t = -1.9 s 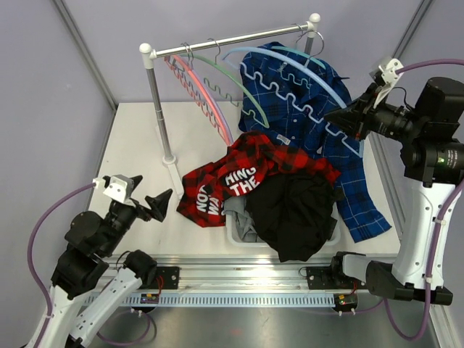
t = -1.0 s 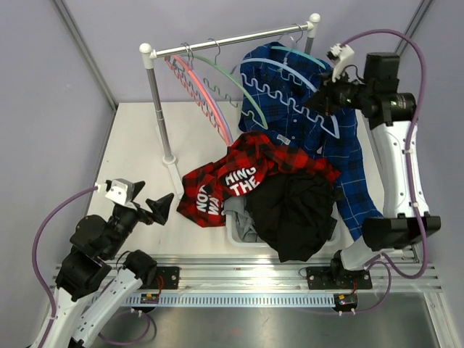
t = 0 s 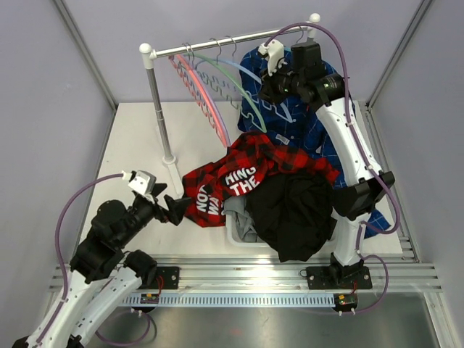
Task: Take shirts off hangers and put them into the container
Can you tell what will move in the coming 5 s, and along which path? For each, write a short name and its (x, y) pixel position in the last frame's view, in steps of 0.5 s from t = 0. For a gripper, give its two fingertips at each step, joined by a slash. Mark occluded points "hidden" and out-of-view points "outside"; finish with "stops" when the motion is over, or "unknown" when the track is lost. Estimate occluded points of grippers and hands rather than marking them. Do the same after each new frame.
light blue hanger: (243, 81) (241, 84) (239, 87) (238, 89) (238, 87) (238, 86) (234, 86) (233, 87) stops
red plaid shirt with white lettering: (246, 174) (245, 173) (244, 173) (242, 174) (232, 183) (222, 192) (217, 177) (243, 158) (278, 139) (285, 154) (286, 171)
robot's left gripper: (167, 185)/(191, 197) (193, 187)/(213, 196) (211, 186)/(228, 190) (213, 185)/(213, 185) (192, 183)/(192, 184) (207, 146)/(208, 146) (214, 105)/(214, 106) (185, 101)/(193, 128) (154, 138)/(176, 161) (152, 153)/(174, 173) (161, 157)/(183, 175)
robot's right gripper: (259, 96)/(260, 95) (277, 116)/(297, 96) (285, 172)/(297, 154) (287, 185)/(294, 161) (278, 182)/(277, 154) (228, 176)/(228, 148) (199, 166)/(201, 152) (230, 137)/(230, 137) (301, 109)/(301, 109) (281, 132)/(281, 132) (296, 152)/(296, 152)

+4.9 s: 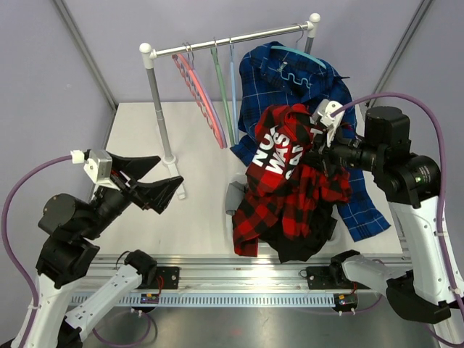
red plaid shirt with white lettering: (289, 177) (270, 125) (282, 147) (278, 141) (271, 98) (280, 120) (289, 178) (290, 197) stops
robot's left gripper: (160, 157)/(182, 175) (162, 158)/(183, 175) (160, 160)/(183, 178) (163, 161)/(186, 179) (164, 162)/(186, 179) (165, 162)/(188, 178) (166, 164)/(189, 180) (169, 166)/(191, 181) (171, 170)/(194, 184) (169, 170)/(192, 185) (172, 174)/(194, 188)
robot's right gripper: (297, 155)/(297, 155) (268, 98)/(268, 98) (286, 119)/(286, 119) (285, 141)/(285, 141) (274, 70)/(274, 70) (288, 86)/(288, 86) (301, 161)/(301, 161) (293, 209)/(294, 206) (289, 215)/(293, 200) (295, 192)/(303, 169) (302, 124)/(325, 104)

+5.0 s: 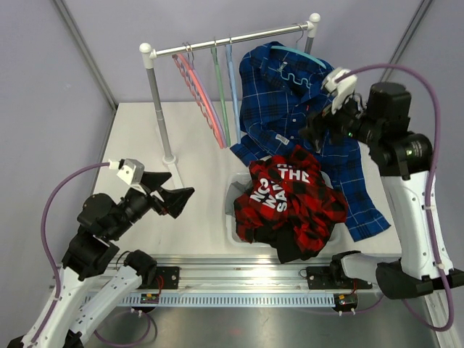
blue plaid shirt: (308, 123) (308, 123) (308, 123) (304, 122) (301, 122) (300, 124) (299, 126) (307, 142) (318, 161) (319, 165) (319, 165)
teal hanger: (297, 65) (297, 65) (297, 65) (294, 67) (292, 69) (292, 73) (293, 77) (297, 106) (297, 144) (290, 150) (291, 150)
robot's left gripper: (172, 173)/(193, 187) (176, 182)/(197, 194) (178, 182)/(198, 193) (178, 182)/(199, 193) (179, 183)/(199, 193) (179, 184)/(199, 193) (178, 184)/(199, 194) (183, 182)/(203, 192) (209, 146)/(226, 169) (262, 133)/(269, 165) (283, 136)/(286, 156)
robot's right gripper: (300, 131)/(322, 112) (305, 83)/(322, 65) (306, 64)/(323, 46) (306, 71)/(313, 63) (305, 71)/(307, 69) (304, 63)/(307, 62) (308, 72)/(310, 70) (318, 107)/(319, 104) (322, 141)/(322, 138) (313, 144)/(313, 141) (308, 145)/(308, 142)

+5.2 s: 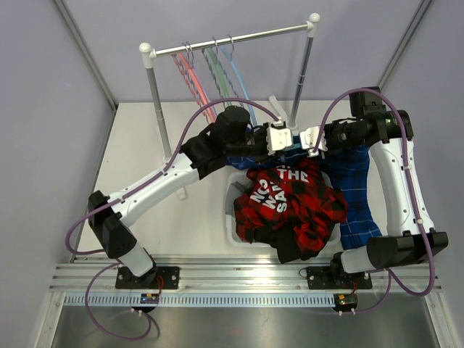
light blue hanger: (240, 88) (241, 88) (240, 88) (238, 88) (237, 89) (235, 90) (233, 91) stops
blue plaid shirt: (319, 165) (319, 165) (315, 161) (312, 156) (310, 151) (306, 144) (302, 143) (301, 148) (301, 150) stops
teal hanger: (291, 150) (291, 147) (289, 139) (287, 136) (286, 134) (281, 129) (275, 129) (271, 133) (270, 133) (270, 138) (270, 139)
robot's left gripper: (285, 142)/(286, 152) (285, 145)/(285, 146) (274, 134)/(274, 134) (276, 131)/(276, 132) (274, 130)/(275, 130) (280, 111)/(280, 111) (274, 113)/(274, 114) (276, 114)/(276, 114) (276, 119)/(276, 119) (278, 127)/(278, 128) (279, 126)/(279, 126)
robot's right gripper: (308, 145)/(307, 141) (308, 145)/(307, 141) (304, 130)/(315, 106) (312, 119)/(326, 111) (310, 110)/(310, 110) (273, 93)/(273, 93) (275, 109)/(275, 109) (291, 135)/(293, 132) (304, 134)/(310, 111) (296, 132)/(295, 111) (293, 128)/(292, 118)

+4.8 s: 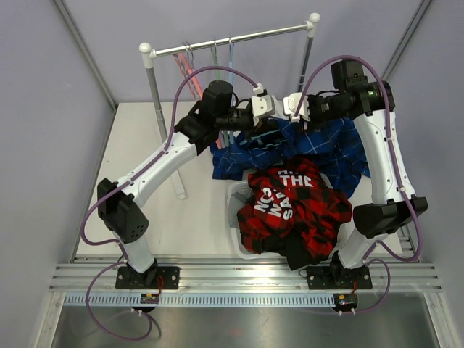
blue plaid shirt: (300, 152) (300, 152) (304, 152) (311, 149) (316, 145) (318, 142) (319, 144) stops
teal hanger: (270, 138) (271, 140) (281, 136) (302, 124) (311, 112) (314, 105) (315, 110) (315, 119) stops
robot's left gripper: (279, 127)/(279, 127) (283, 128)/(283, 128) (284, 129)/(285, 130) (270, 104)/(284, 126) (272, 97)/(294, 108) (274, 110)/(282, 113) (268, 103)/(268, 103) (257, 98)/(257, 99) (256, 96)/(256, 96) (261, 97)/(264, 99) (269, 96)/(286, 110)
robot's right gripper: (294, 128)/(292, 113) (293, 137)/(290, 122) (292, 135)/(292, 132) (325, 136)/(326, 134) (335, 120)/(337, 118) (335, 116)/(338, 114) (341, 127)/(344, 125) (343, 128)/(345, 125) (346, 128)/(348, 126) (351, 129)/(353, 126) (351, 130)/(353, 128)

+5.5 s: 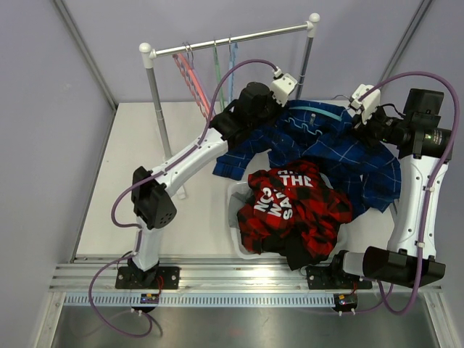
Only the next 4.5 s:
teal hanger: (317, 120) (316, 121) (316, 122) (314, 125) (316, 121) (318, 116) (319, 113) (320, 111) (321, 111) (323, 105)
robot's left gripper: (279, 108)/(280, 108) (275, 108)/(276, 109) (268, 107)/(269, 108) (263, 104)/(263, 105) (261, 105)/(262, 106) (256, 105)/(257, 105) (256, 103)/(258, 104) (256, 104)/(256, 104) (256, 105)/(256, 105) (256, 108)/(257, 109)
robot's right gripper: (348, 130)/(350, 127) (348, 129)/(350, 127) (349, 130)/(351, 127) (343, 135)/(344, 132) (348, 120)/(350, 118) (350, 116)/(352, 113) (353, 115)/(355, 113) (353, 113)/(355, 111) (354, 116)/(356, 113) (358, 109)/(360, 107)

